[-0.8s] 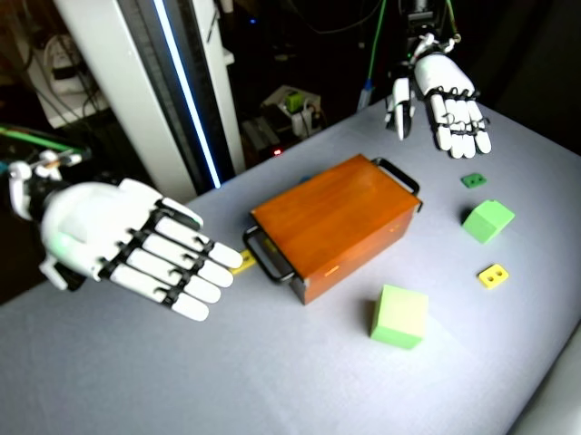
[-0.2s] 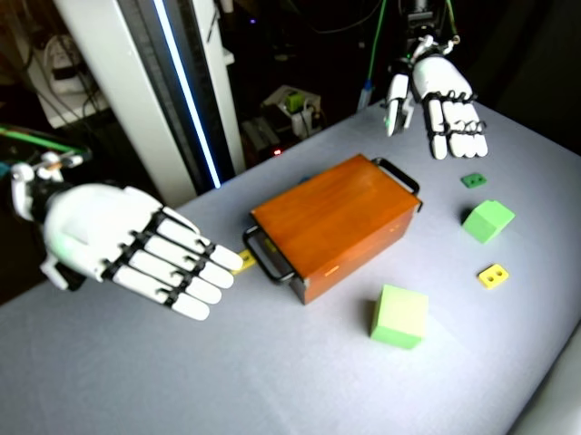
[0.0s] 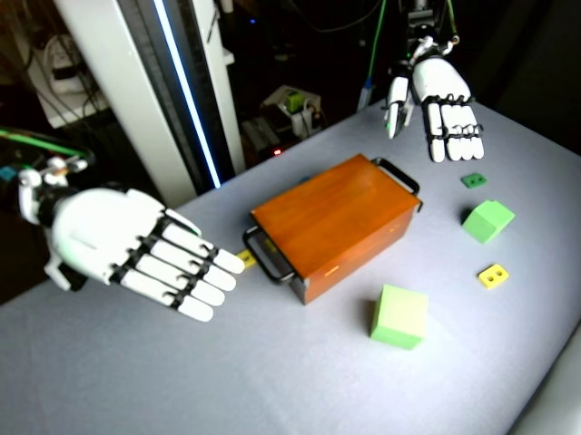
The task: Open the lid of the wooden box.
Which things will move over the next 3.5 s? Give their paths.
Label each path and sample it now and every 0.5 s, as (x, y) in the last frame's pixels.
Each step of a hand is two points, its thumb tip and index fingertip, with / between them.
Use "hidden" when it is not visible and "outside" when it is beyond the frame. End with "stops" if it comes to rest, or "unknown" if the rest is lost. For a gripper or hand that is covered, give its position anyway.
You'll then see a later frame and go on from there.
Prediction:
wooden box with hinged lid: (334, 227) (334, 227) (334, 227) (334, 227) (334, 227) (344, 225) (362, 237) (385, 271)
left white robot hand: (200, 235)/(242, 267) (201, 241)/(245, 275) (206, 243)/(251, 275) (214, 241)/(257, 273) (222, 240)/(262, 271) (226, 229)/(272, 259) (232, 230)/(281, 259) (240, 248)/(288, 279)
right white robot hand: (391, 137)/(438, 160) (384, 141)/(424, 170) (373, 146)/(409, 178) (368, 148)/(403, 180) (362, 151)/(397, 183) (367, 145)/(404, 169) (378, 143)/(419, 163) (396, 151)/(441, 174)

